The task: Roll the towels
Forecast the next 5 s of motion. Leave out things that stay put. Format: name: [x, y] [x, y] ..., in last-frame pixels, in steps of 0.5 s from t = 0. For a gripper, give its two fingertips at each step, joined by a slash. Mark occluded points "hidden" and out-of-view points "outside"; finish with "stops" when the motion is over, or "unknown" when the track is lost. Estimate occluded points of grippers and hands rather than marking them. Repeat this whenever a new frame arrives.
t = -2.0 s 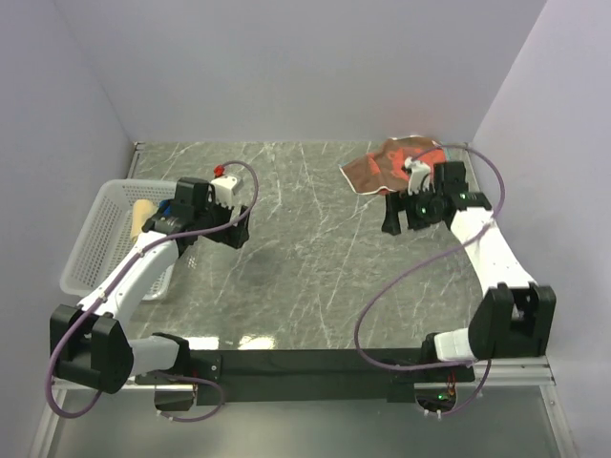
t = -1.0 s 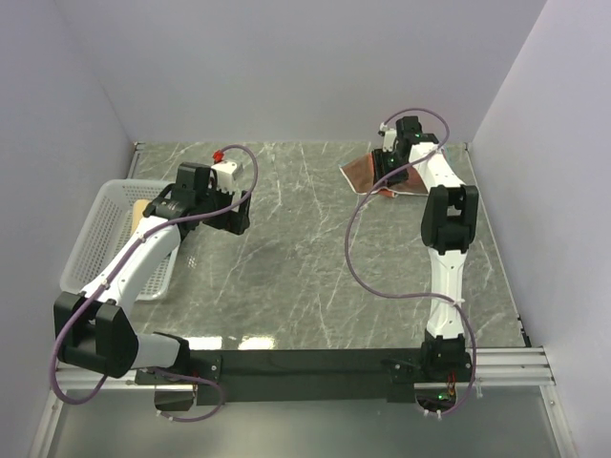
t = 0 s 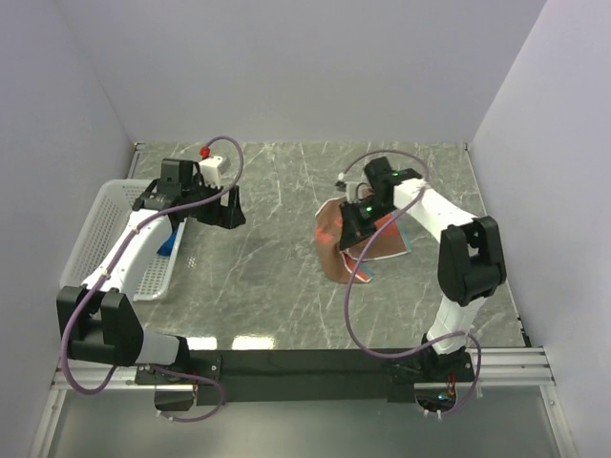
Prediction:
brown and orange bear towel: [357, 234] [360, 232] [360, 232] [360, 232] [360, 232] [360, 232] [347, 221] [329, 189] [327, 209] [328, 236] [328, 236]
robot's left gripper: [221, 213]/[245, 220] [251, 230]/[268, 247] [309, 253]/[315, 276] [352, 258]/[356, 281] [361, 266]/[366, 289] [367, 268]/[371, 283] [312, 272]/[312, 272] [247, 179]/[247, 179] [230, 229]/[229, 262] [243, 210]/[248, 224] [249, 277]/[249, 293]
robot's right gripper: [341, 247]/[342, 247] [380, 231]/[387, 230] [399, 245]/[406, 245] [400, 243]/[409, 243] [407, 242]/[418, 243] [409, 245]/[410, 245] [411, 225]/[411, 225] [416, 163]/[416, 163] [412, 224]/[418, 226] [420, 210]/[427, 211] [414, 257]/[422, 253]

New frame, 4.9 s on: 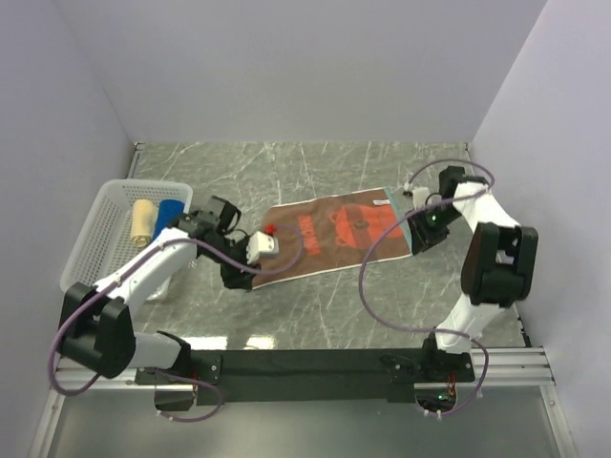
brown and orange bear towel: [328, 236] [328, 236] [328, 236] [327, 236] [320, 194] [321, 183] [317, 230] [313, 260] [313, 268] stops
robot's left gripper: [250, 270]/[252, 287] [246, 272]/[247, 291] [249, 273]/[250, 293] [254, 284]/[254, 287] [241, 186]/[241, 186] [232, 166]/[232, 166] [232, 287]/[232, 287] [228, 297]/[228, 298] [226, 259]/[228, 265] [224, 227]/[229, 231] [222, 228]/[227, 232]
robot's right gripper: [414, 252]/[420, 250] [406, 258]/[414, 248] [410, 256]/[410, 256] [407, 257]/[407, 257] [412, 175]/[412, 175] [410, 161]/[410, 161] [403, 277]/[403, 277] [408, 285]/[409, 284] [403, 238]/[410, 233] [392, 215]/[401, 211] [384, 222]/[390, 219]

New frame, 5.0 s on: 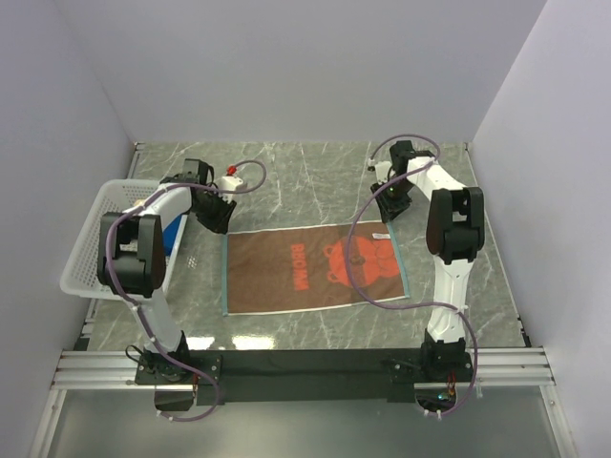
brown and orange bear towel: [313, 268] [313, 268] [313, 268] [309, 252] [311, 245] [312, 258] [312, 262] [313, 266] stops
robot's left gripper: [222, 228]/[227, 232] [223, 231]/[228, 235] [227, 232]/[229, 233] [226, 213]/[226, 213] [223, 211]/[223, 211] [221, 263]/[221, 263] [228, 268]/[228, 268] [224, 273]/[224, 273] [226, 286]/[226, 286] [223, 256]/[223, 256] [226, 292]/[226, 292]
robot's right gripper: [384, 222]/[390, 219] [387, 221]/[387, 221] [386, 222]/[386, 222] [387, 214]/[387, 214] [390, 209]/[390, 209] [394, 243]/[394, 243] [393, 249]/[393, 249] [397, 250]/[397, 250] [396, 258]/[396, 258] [399, 240]/[399, 240] [398, 259]/[398, 259]

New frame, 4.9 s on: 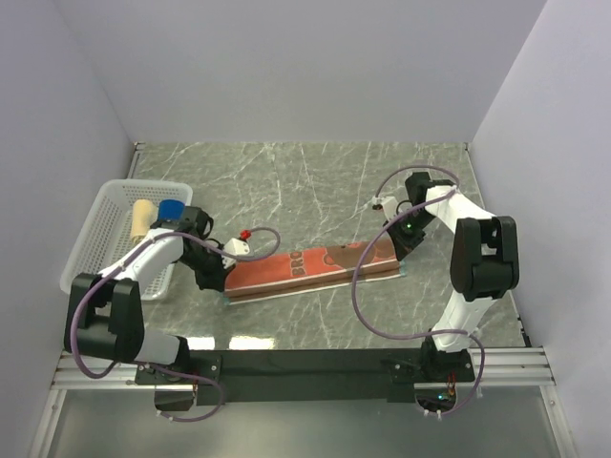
brown and orange bear towel: [313, 270] [313, 273] [313, 273] [313, 273] [313, 272] [313, 268] [312, 264] [313, 255] [314, 238] stops
robot's left gripper: [224, 289]/[224, 289] [220, 280]/[222, 289] [214, 259]/[222, 268] [214, 265]/[223, 272] [215, 271]/[224, 277] [224, 271]/[224, 271] [221, 265]/[221, 265] [219, 250]/[219, 250] [214, 228]/[214, 228] [212, 258]/[212, 258] [223, 241]/[223, 241]
robot's right gripper: [399, 259]/[399, 259] [398, 259]/[405, 254] [391, 240]/[399, 237] [390, 244]/[398, 241] [392, 245]/[398, 244] [394, 245]/[394, 245] [399, 238]/[399, 238] [403, 226]/[403, 226] [412, 204]/[412, 204] [418, 250]/[418, 250] [407, 232]/[407, 232]

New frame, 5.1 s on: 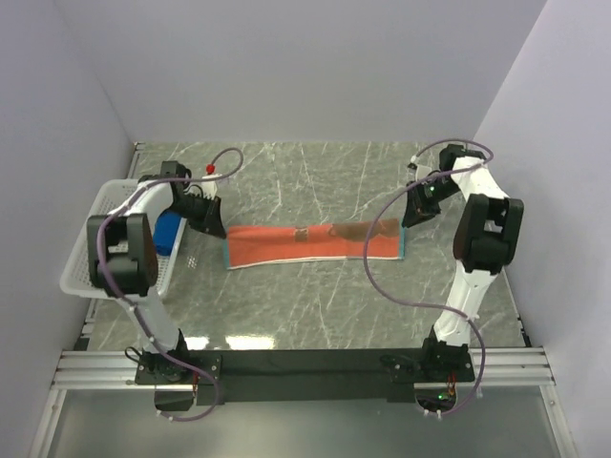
brown and orange bear towel: [314, 242] [314, 240] [315, 240] [322, 240] [319, 240] [319, 240] [321, 240] [322, 240] [331, 240] [353, 237] [350, 239]
robot's left gripper: [224, 235]/[226, 236] [214, 221]/[223, 224] [236, 248]/[240, 250] [222, 205]/[246, 220] [202, 188]/[232, 197] [195, 186]/[226, 194] [197, 187]/[228, 194] [200, 187]/[230, 195] [200, 187]/[230, 195] [198, 187]/[229, 195] [201, 191]/[231, 198]
robot's right gripper: [403, 226]/[406, 226] [403, 219]/[410, 219] [390, 247]/[394, 246] [409, 226]/[423, 225] [397, 240]/[407, 241] [397, 243]/[406, 243] [400, 242]/[409, 242] [405, 238]/[414, 239] [406, 242]/[411, 242] [437, 239]/[437, 239] [410, 229]/[410, 229]

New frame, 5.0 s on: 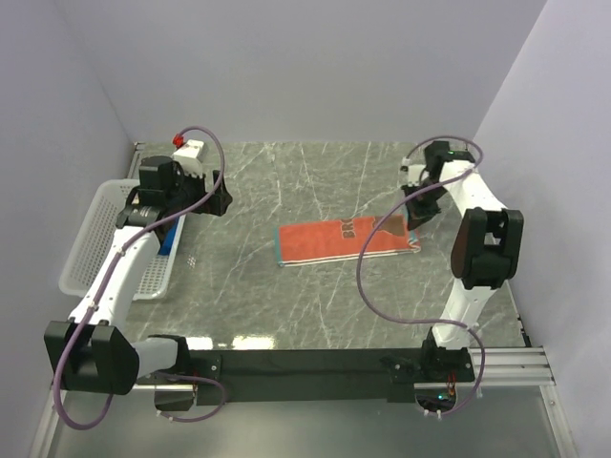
brown and orange bear towel: [349, 239] [339, 239] [337, 239] [337, 239] [337, 239] [333, 243] [318, 254] [318, 254] [320, 250] [314, 243] [308, 237]
robot's left gripper: [201, 191]/[231, 198] [206, 199]/[235, 201] [206, 199]/[235, 201] [208, 200]/[236, 202] [263, 238]/[267, 239] [283, 249]/[283, 249] [270, 207]/[274, 209] [264, 240]/[275, 242] [277, 232]/[279, 232] [271, 203]/[279, 205] [267, 208]/[277, 225]
robot's right gripper: [410, 229]/[410, 229] [365, 243]/[365, 243] [356, 236]/[356, 236] [349, 241]/[355, 241] [370, 212]/[374, 212] [370, 248]/[373, 248] [335, 259]/[342, 257] [359, 267]/[368, 264] [350, 276]/[358, 274] [334, 260]/[344, 261] [327, 240]/[335, 238]

